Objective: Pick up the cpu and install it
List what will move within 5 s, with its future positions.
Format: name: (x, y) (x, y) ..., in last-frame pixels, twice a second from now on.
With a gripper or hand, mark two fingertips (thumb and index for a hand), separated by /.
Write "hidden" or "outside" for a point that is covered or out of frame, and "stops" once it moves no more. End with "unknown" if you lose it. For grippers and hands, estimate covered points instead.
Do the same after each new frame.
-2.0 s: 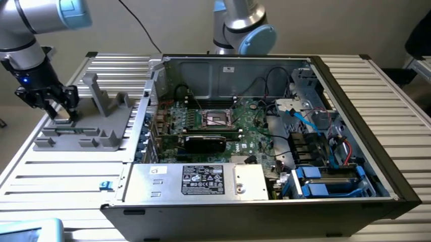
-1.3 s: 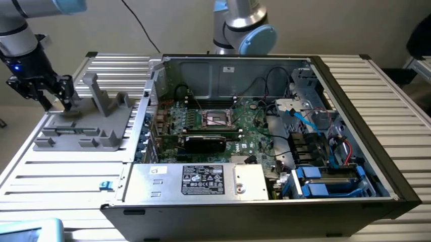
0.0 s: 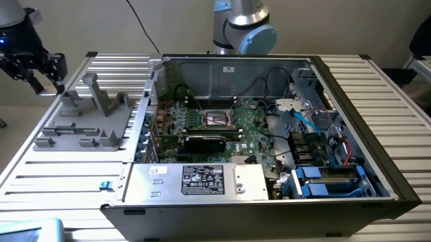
silver CPU chip: (48, 90) (47, 83) (47, 77) (48, 71) (49, 65) (50, 61) (53, 60) (59, 60) (67, 60) (77, 60) (88, 59)
gripper: (61, 92)/(42, 92) (60, 85)/(40, 85) (59, 77)/(39, 77) (59, 69)/(38, 69) (61, 64)/(39, 64) (64, 63)/(42, 62) (65, 63)/(43, 62) (69, 63)/(48, 62) (80, 62)/(58, 61) (90, 62)/(68, 61) (100, 62)/(79, 61)

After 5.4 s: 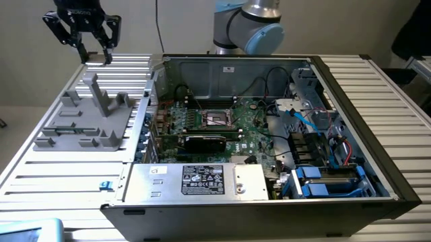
silver CPU chip: (96, 59) (106, 59) (116, 59) (127, 59) (136, 59) (146, 60) (155, 60) (164, 60) (173, 61) (182, 63) (191, 64)
human hand on the left: outside outside outside (340, 47)/(335, 49) (276, 56)/(271, 59) (197, 67)/(192, 72) (117, 78)/(112, 84) (37, 89)/(33, 97) (28, 124)/(23, 132) outside outside
gripper: (108, 62)/(87, 61) (118, 62)/(97, 61) (128, 62)/(108, 61) (138, 62)/(118, 61) (148, 62)/(127, 61) (157, 63)/(136, 62) (166, 63)/(145, 62) (175, 64)/(155, 63) (184, 65)/(164, 64) (192, 66)/(172, 65) (201, 67)/(181, 66)

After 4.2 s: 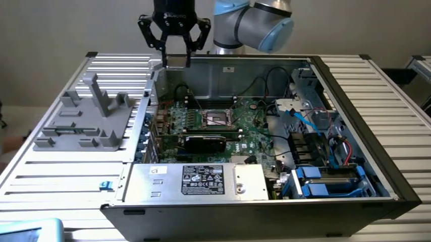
silver CPU chip: (176, 62) (185, 63) (193, 65) (198, 66) (203, 68) (208, 71) (211, 73) (213, 76) stops
gripper: (187, 65)/(167, 64) (196, 66)/(176, 66) (204, 67)/(184, 67) (208, 68)/(188, 68) (214, 71)/(194, 71) (218, 73)/(199, 74) (220, 76)/(201, 76) (222, 78)/(203, 79) stops

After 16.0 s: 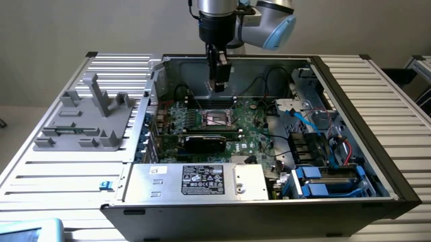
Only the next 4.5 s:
silver CPU chip: (216, 85) (216, 85) (217, 86) (217, 87) (217, 89) (217, 92) (217, 95) (216, 99) (216, 102) (216, 106)
gripper: (219, 91)/(214, 80) (219, 91)/(215, 80) (218, 92)/(215, 81) (218, 94)/(215, 82) (218, 96)/(215, 84) (217, 98)/(215, 87) (217, 101)/(215, 90) (217, 104)/(215, 93) (217, 108)/(215, 96) (216, 111)/(215, 99)

